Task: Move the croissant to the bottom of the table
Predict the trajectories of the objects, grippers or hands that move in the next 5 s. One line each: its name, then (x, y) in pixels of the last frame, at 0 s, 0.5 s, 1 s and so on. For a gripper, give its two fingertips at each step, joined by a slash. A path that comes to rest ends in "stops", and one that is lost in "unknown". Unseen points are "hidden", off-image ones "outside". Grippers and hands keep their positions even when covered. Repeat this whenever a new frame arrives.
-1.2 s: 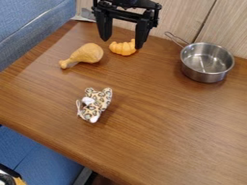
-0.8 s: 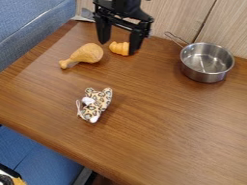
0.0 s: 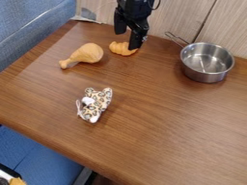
orange toy croissant: (124, 48) (124, 48) (124, 48) (122, 47) (121, 37) (121, 23) (128, 54) (133, 101) (139, 124) (139, 127) (139, 127)
black robot gripper: (120, 34)/(133, 49) (118, 39)/(129, 53) (120, 43)/(130, 55) (120, 43)/(129, 54) (118, 33)/(129, 44) (119, 18)/(130, 32) (126, 48)/(138, 66) (132, 94)/(143, 115) (138, 116)/(147, 141) (137, 116)/(147, 145) (137, 110)/(146, 141)

